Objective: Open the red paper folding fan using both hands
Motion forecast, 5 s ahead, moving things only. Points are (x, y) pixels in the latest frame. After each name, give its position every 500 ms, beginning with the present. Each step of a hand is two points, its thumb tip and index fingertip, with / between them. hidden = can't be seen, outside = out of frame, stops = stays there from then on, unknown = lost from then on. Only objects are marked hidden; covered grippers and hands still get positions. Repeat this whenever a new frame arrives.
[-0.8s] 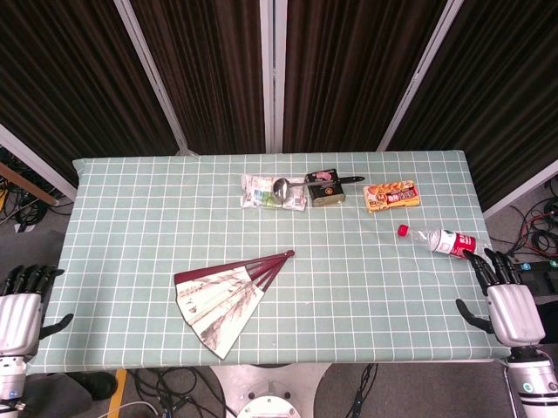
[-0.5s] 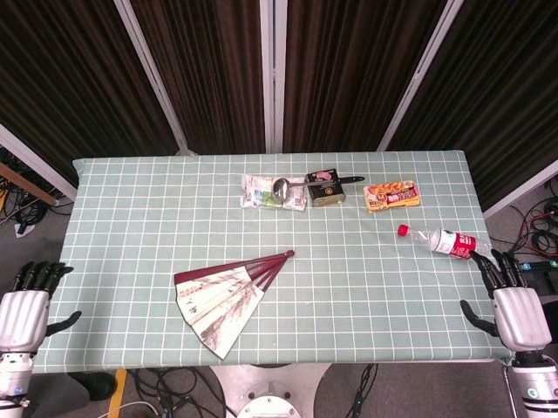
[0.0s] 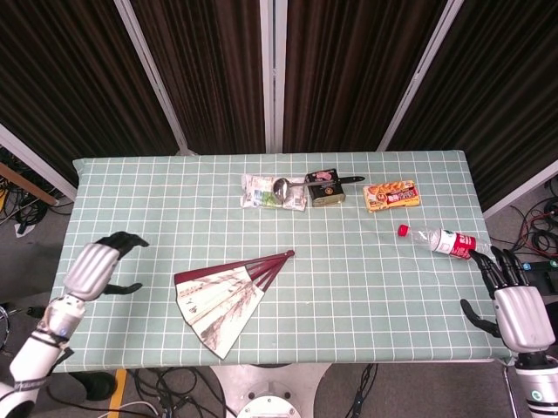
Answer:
red paper folding fan: (227, 297) (227, 297) (227, 297) (228, 300) (229, 308) (227, 304) (210, 281) (234, 267) (245, 262) (247, 254) (262, 241)
left hand: (142, 285)/(148, 245) (199, 288)/(213, 256) (210, 287)/(226, 261) (220, 285)/(230, 266) (224, 289)/(231, 274) (225, 284)/(228, 271) (213, 262)/(210, 250) (226, 259)/(218, 251) (234, 254)/(225, 246) (235, 251)/(226, 244) (222, 257)/(216, 251)
right hand: (462, 300)/(469, 251) (476, 302)/(486, 252) (481, 301)/(491, 251) (485, 301)/(497, 251) (489, 301)/(502, 252) (487, 301)/(500, 250) (427, 306)/(423, 271) (337, 304)/(324, 287) (316, 269)/(305, 248) (289, 255)/(290, 240) (313, 228)/(309, 219)

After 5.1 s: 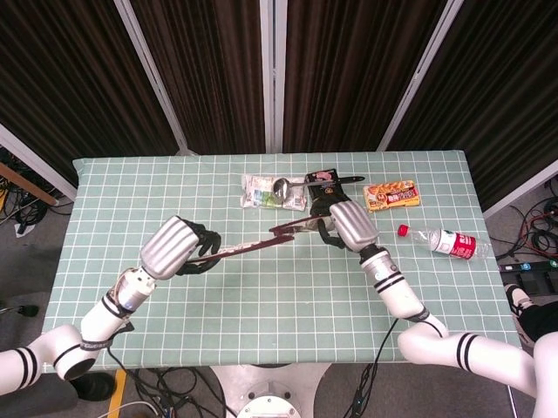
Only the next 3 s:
red paper folding fan: (266, 239) (274, 235) (280, 234) (280, 245) (273, 261) (275, 268) (276, 269)
left hand: (219, 259)/(214, 253) (212, 262)/(219, 250) (211, 267)/(222, 254) (217, 284)/(227, 269) (216, 305)/(247, 270) (213, 301)/(238, 250) (127, 281)/(123, 231)
right hand: (320, 221)/(314, 213) (346, 221)/(340, 210) (364, 226)/(358, 215) (370, 243)/(364, 231) (370, 267)/(363, 232) (391, 281)/(388, 230) (450, 283)/(453, 240)

